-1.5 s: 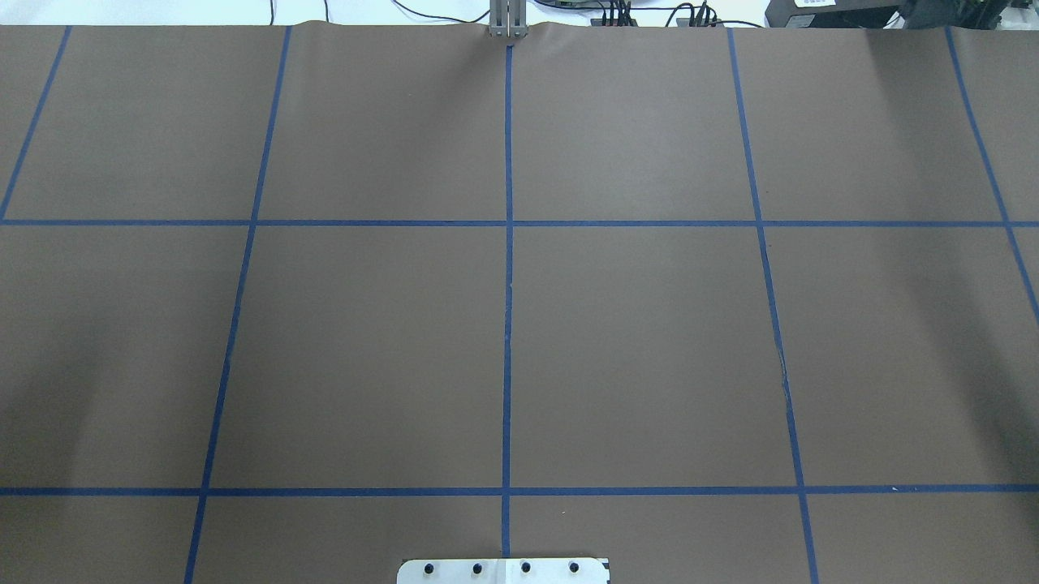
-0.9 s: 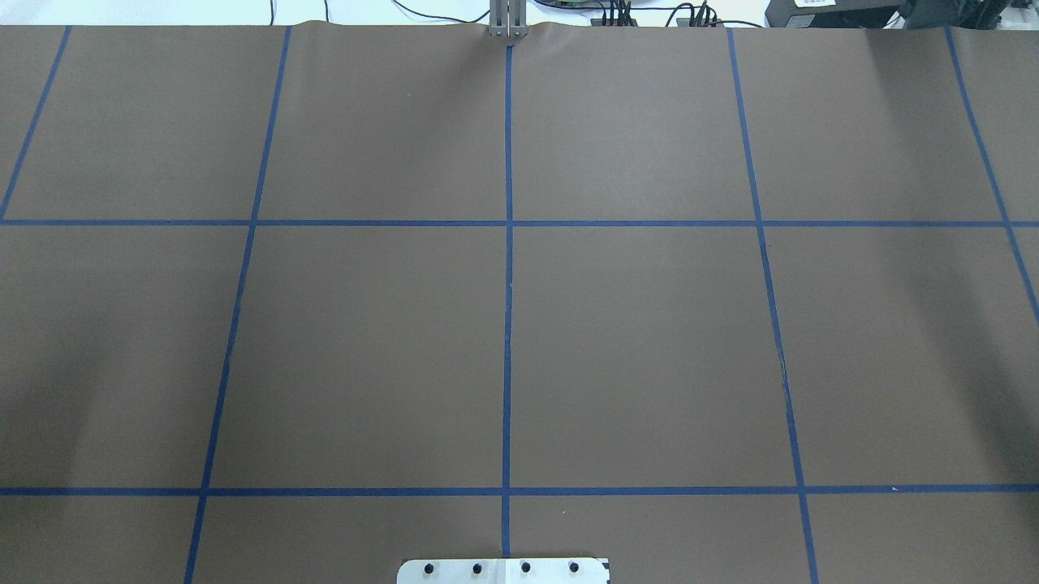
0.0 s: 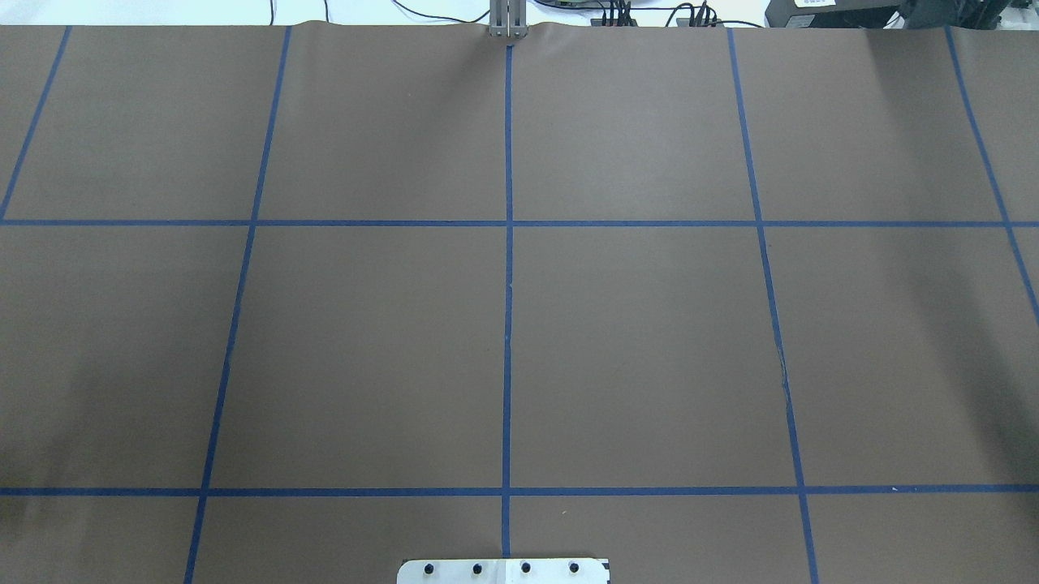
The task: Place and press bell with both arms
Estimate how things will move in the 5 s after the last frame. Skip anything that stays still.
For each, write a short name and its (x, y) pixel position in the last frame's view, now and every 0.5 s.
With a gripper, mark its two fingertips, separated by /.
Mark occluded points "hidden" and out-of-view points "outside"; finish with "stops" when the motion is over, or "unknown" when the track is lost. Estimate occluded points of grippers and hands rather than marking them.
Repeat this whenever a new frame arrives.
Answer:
light blue bell: hidden hidden hidden (291, 280) (401, 258) (495, 241) (506, 244) stops
robot's left gripper: outside outside/(38, 467) (141, 354)/(183, 364) (292, 274)/(337, 279) (423, 248)/(468, 248) (473, 250)/(515, 248) (484, 260)/(525, 259) (483, 251)/(539, 249) (466, 220)/(525, 219) (347, 165)/(412, 168) (127, 157)/(192, 173)
robot's right gripper: outside outside outside outside outside outside outside outside outside (992, 168)/outside (830, 162)/(886, 153)

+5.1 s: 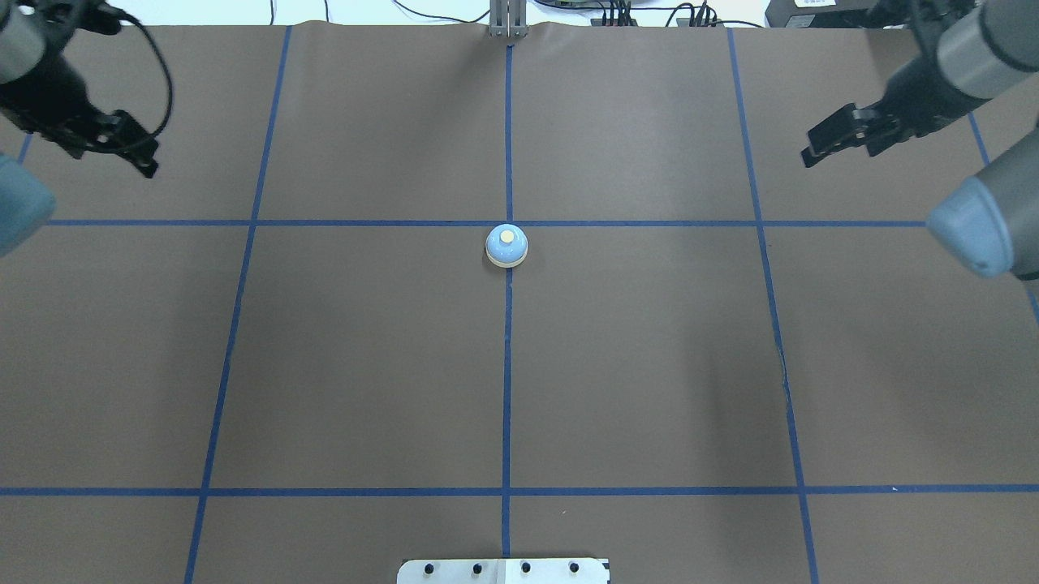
robot's left gripper: (87, 156)/(152, 174) outside outside outside outside stops
robot's right gripper: (799, 166)/(856, 157) (635, 201)/(697, 194) (518, 230)/(582, 224) (472, 239)/(521, 233) (494, 228)/(495, 227) (506, 226)/(506, 226) (504, 230)/(504, 230) (502, 235)/(502, 235) (504, 239)/(504, 239) (497, 234)/(497, 234) (502, 205)/(506, 204)

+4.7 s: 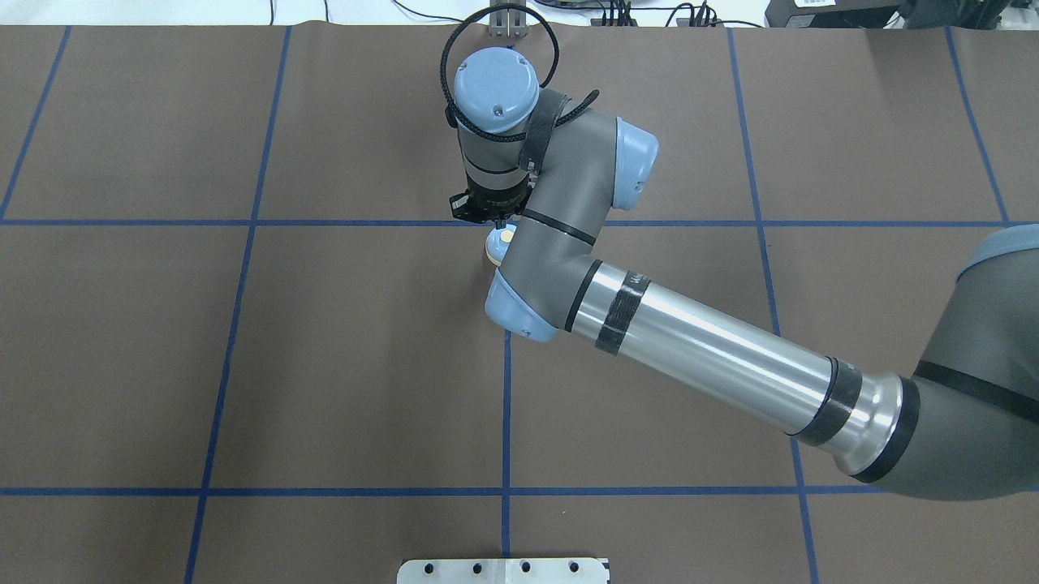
robot's right gripper: (496, 226)/(496, 226) (512, 187)/(528, 185) (609, 131)/(665, 122) (798, 100)/(854, 91) (992, 141)/outside outside outside stops

